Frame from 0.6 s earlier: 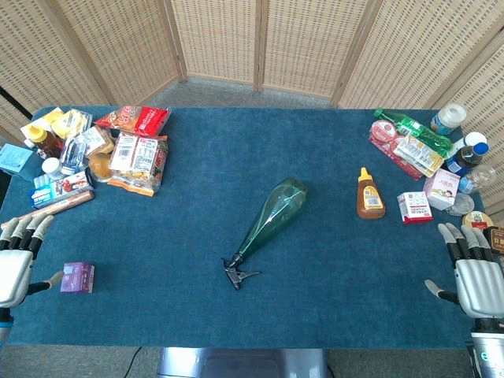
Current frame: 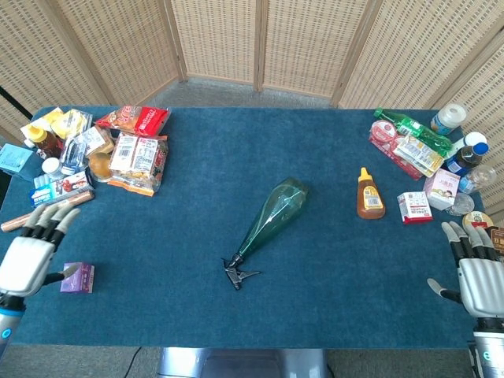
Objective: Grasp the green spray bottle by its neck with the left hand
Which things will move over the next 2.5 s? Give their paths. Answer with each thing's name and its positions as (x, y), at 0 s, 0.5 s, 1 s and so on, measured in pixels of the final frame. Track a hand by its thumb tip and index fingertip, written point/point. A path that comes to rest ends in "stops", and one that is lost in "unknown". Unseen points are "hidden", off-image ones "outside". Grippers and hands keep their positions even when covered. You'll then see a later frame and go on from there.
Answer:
green spray bottle: (268, 225) (268, 225) (268, 225) (268, 225) (268, 225) (249, 213)
left robot hand: (79, 265)/(79, 210) (135, 229)/(173, 210) (198, 238)/(237, 233) (239, 248)/(276, 253) (249, 247)/(283, 254) (247, 253)/(260, 256)
right robot hand: (428, 280)/(443, 224) (430, 279)/(446, 222) (437, 276)/(456, 220) (446, 274)/(472, 218) (455, 274)/(485, 218) (452, 275)/(480, 218)

